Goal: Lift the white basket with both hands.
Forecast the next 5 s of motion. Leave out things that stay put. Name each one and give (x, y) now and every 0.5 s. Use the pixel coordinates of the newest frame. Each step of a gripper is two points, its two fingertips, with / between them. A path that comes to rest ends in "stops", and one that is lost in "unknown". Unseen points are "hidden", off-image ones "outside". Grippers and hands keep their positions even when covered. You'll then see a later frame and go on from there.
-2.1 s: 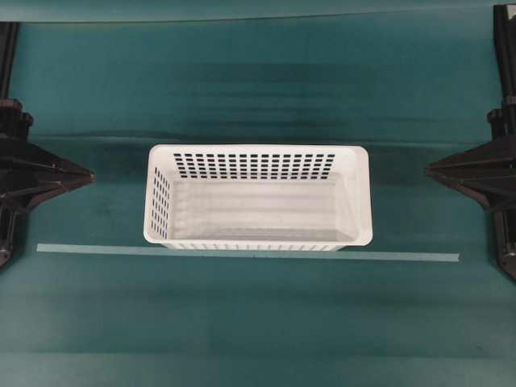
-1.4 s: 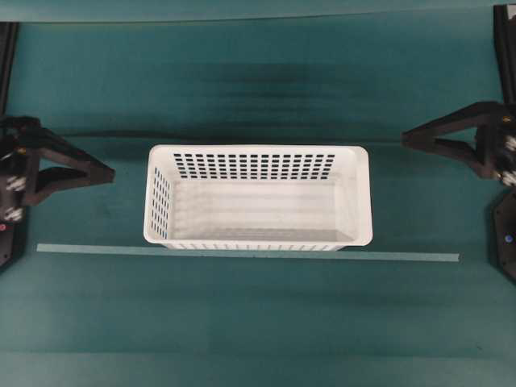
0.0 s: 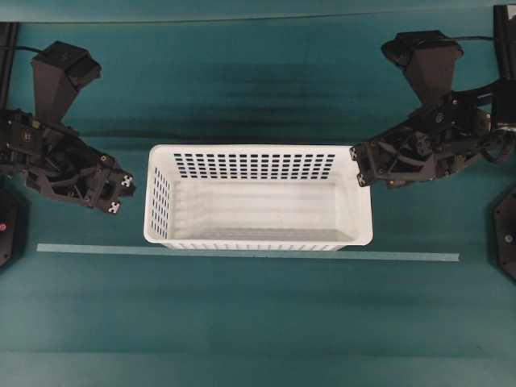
white plastic basket: (258, 197) (258, 197) (258, 197) (258, 197) (257, 197) (256, 197) (259, 193) (258, 177) (260, 154) (262, 129) (267, 116)
left gripper: (123, 182)/(102, 187) (144, 190)/(117, 193) (165, 198)/(133, 200) (169, 201)/(139, 201) (167, 202)/(144, 202) (161, 202)/(150, 202) (160, 195)/(151, 195) (149, 176)/(139, 176) (138, 151)/(127, 151) (128, 126)/(116, 126) (125, 116)/(113, 116)
right gripper: (364, 168)/(384, 173) (353, 177)/(379, 181) (341, 186)/(373, 189) (338, 191)/(372, 193) (341, 194)/(368, 195) (349, 196)/(362, 196) (356, 192)/(367, 192) (364, 177)/(375, 177) (378, 151)/(389, 151) (395, 121)/(407, 121) (409, 105)/(421, 105)

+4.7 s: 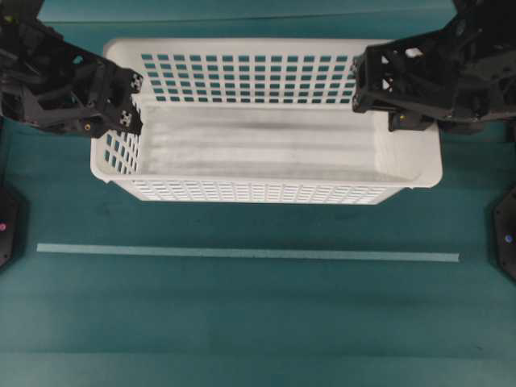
white plastic basket: (265, 120) (268, 113) (266, 110) (263, 136) (260, 161) (259, 176) (258, 189) (258, 191) (259, 193) stops
left gripper: (127, 118)/(115, 118) (123, 115)/(112, 115) (122, 111)/(111, 111) (132, 138)/(122, 138) (143, 163)/(133, 163) (153, 178)/(144, 178) (162, 191)/(153, 191) (164, 193)/(154, 193) (165, 195)/(155, 195) (165, 196)/(155, 196) (170, 198)/(150, 197)
right gripper: (404, 111)/(416, 111) (412, 102)/(424, 102) (409, 103)/(421, 103) (392, 129)/(403, 129) (375, 155)/(386, 155) (364, 174)/(375, 174) (355, 190)/(365, 190) (354, 192)/(365, 192) (354, 194)/(365, 194) (353, 195)/(364, 195) (344, 202)/(364, 203)

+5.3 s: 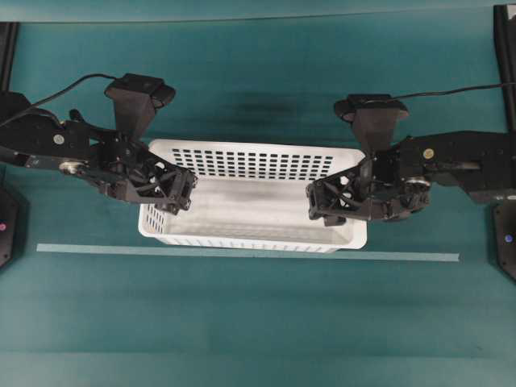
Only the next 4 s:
left gripper: (176, 199)/(145, 198) (180, 197)/(146, 195) (174, 178)/(149, 188) (146, 157)/(140, 164) (117, 117)/(120, 143) (92, 118)/(86, 162) (84, 129)/(72, 181) (82, 129)/(71, 181) (81, 132)/(70, 185)
right gripper: (334, 209)/(365, 210) (336, 199)/(368, 203) (354, 172)/(378, 187) (331, 156)/(341, 164) (370, 119)/(364, 139) (409, 107)/(410, 153) (443, 115)/(449, 169) (457, 120)/(464, 174) (457, 121)/(464, 175)

